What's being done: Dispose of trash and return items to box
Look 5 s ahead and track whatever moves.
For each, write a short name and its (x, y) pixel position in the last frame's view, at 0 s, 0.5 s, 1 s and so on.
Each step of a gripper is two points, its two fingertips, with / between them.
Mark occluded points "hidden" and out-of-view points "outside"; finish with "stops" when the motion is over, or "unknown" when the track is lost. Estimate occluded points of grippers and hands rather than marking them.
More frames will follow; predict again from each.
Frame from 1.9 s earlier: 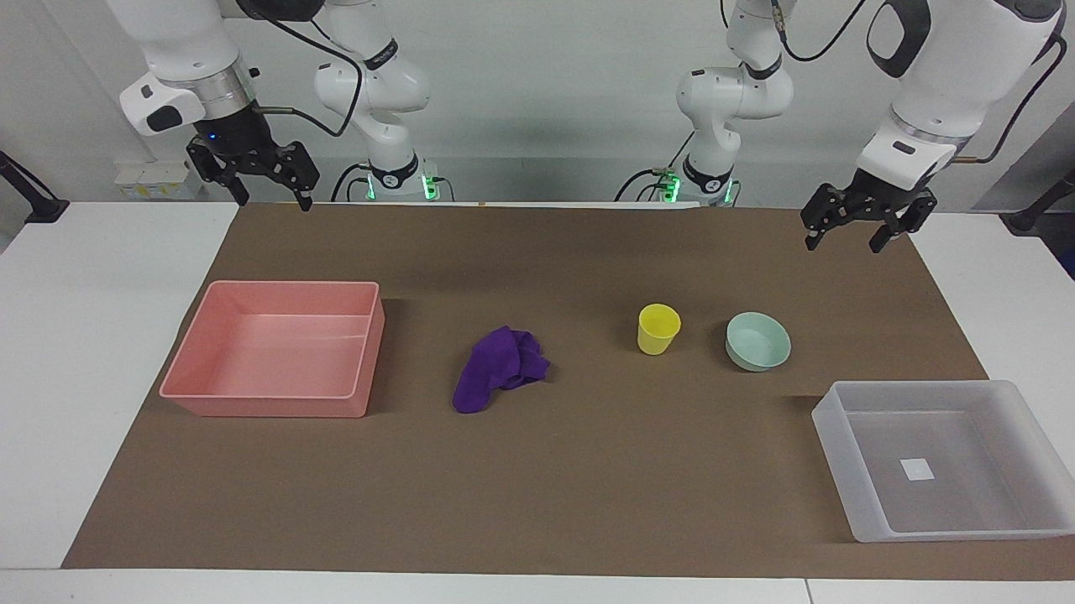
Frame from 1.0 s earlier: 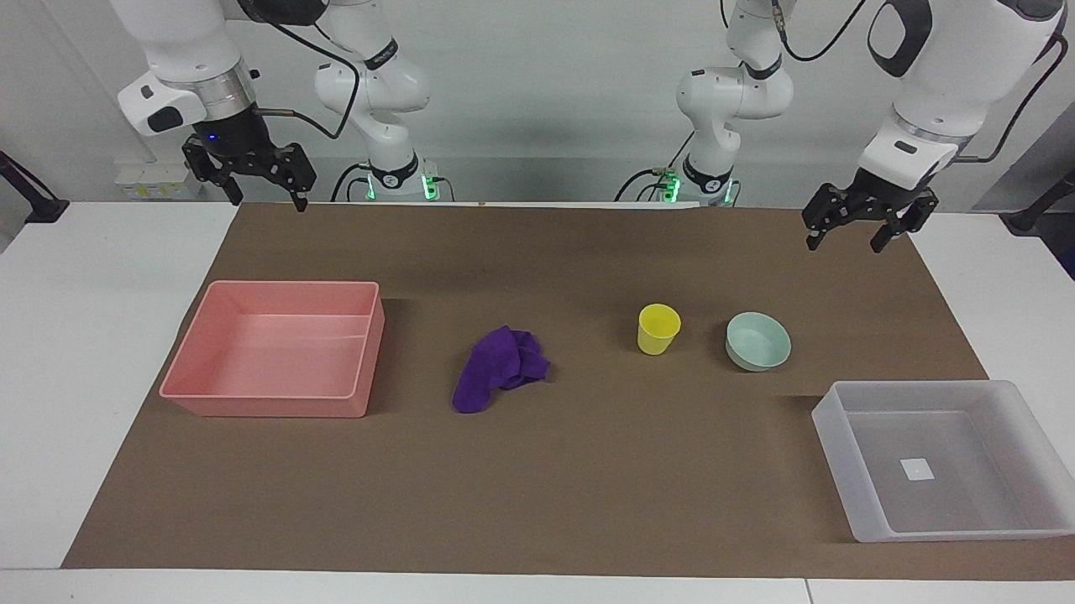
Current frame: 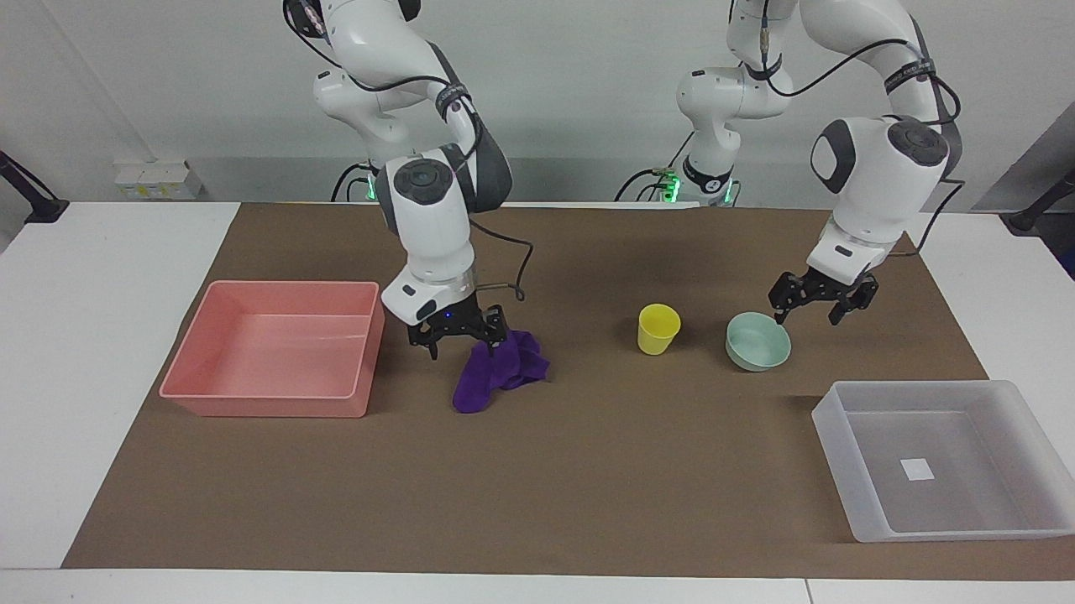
purple cloth: (499, 367) (499, 368) (501, 368) (504, 362) (471, 341) (403, 308) (292, 294) (250, 323) (284, 335) (301, 340) (301, 339)
pale green bowl: (758, 341) (758, 341) (758, 342) (772, 349) (835, 345) (904, 393) (928, 453) (922, 466) (909, 459) stops
robot's left gripper: (783, 321)/(833, 321) (765, 343)/(811, 342) (765, 352)/(795, 351) (796, 356)/(797, 355) (870, 345)/(872, 345) (940, 396)/(942, 395) (962, 455)/(964, 454) (951, 466)/(953, 466) (929, 457)/(951, 454) (898, 422)/(957, 420) (775, 343)/(829, 345)
robot's right gripper: (436, 356)/(488, 354) (466, 377)/(514, 373) (478, 381)/(508, 379) (492, 374)/(495, 374) (459, 339)/(462, 339) (389, 300)/(393, 301) (261, 287)/(265, 287) (235, 326)/(238, 326) (282, 341)/(285, 341) (279, 345)/(305, 348) (311, 324)/(359, 331)

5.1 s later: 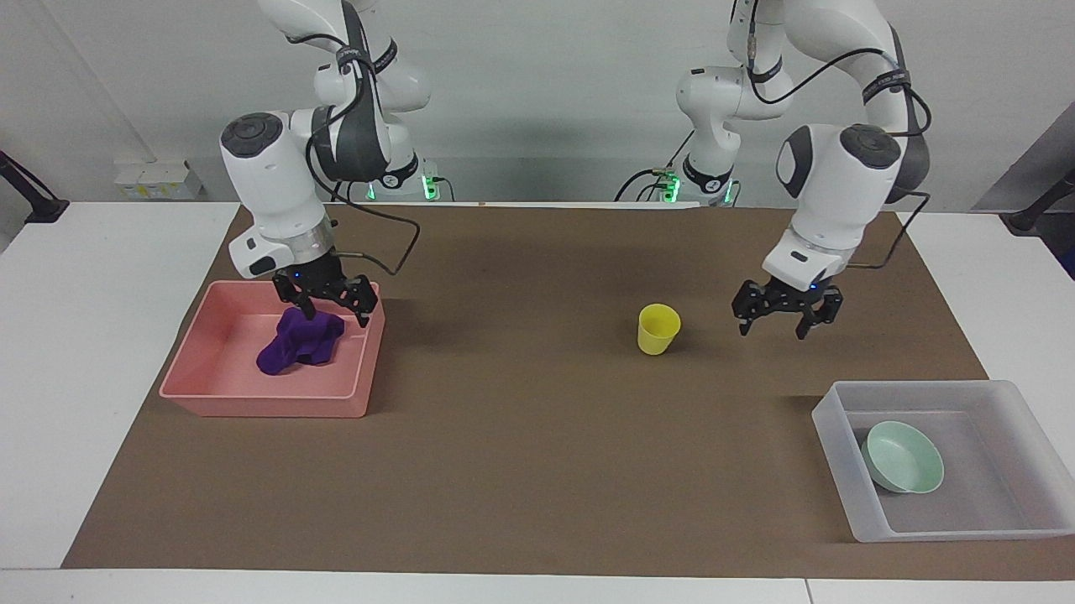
yellow cup: (658, 329) (658, 329) (658, 329) (683, 335) (820, 355) (905, 410) (910, 426) (911, 448) (902, 448) stops
robot's left gripper: (749, 334)/(802, 337) (679, 328)/(726, 332) (663, 339)/(691, 342) (701, 340)/(702, 340) (842, 356)/(844, 356) (932, 408)/(934, 407) (951, 437)/(953, 437) (924, 447)/(928, 446) (908, 434)/(949, 433) (825, 357)/(885, 364) (799, 281)/(859, 289)
robot's right gripper: (313, 317)/(362, 324) (271, 244)/(328, 252) (229, 204)/(289, 213) (239, 204)/(297, 212) (239, 204)/(299, 209) (245, 201)/(305, 206) stops

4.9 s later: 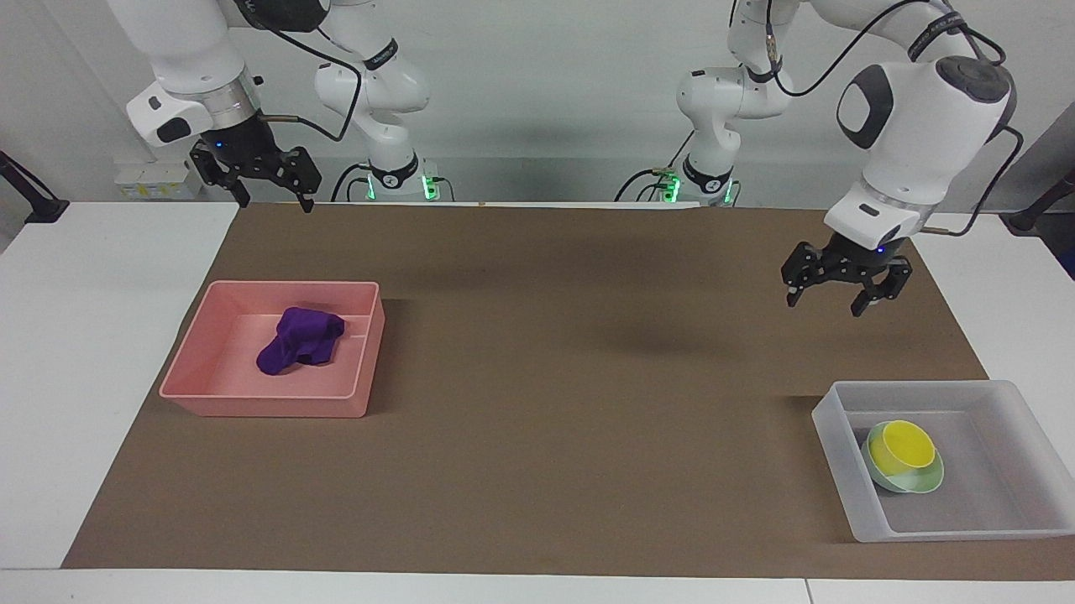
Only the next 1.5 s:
robot's left gripper: (796, 302)/(856, 310) (817, 246)/(879, 252) (822, 227)/(885, 234) (821, 230)/(883, 235)

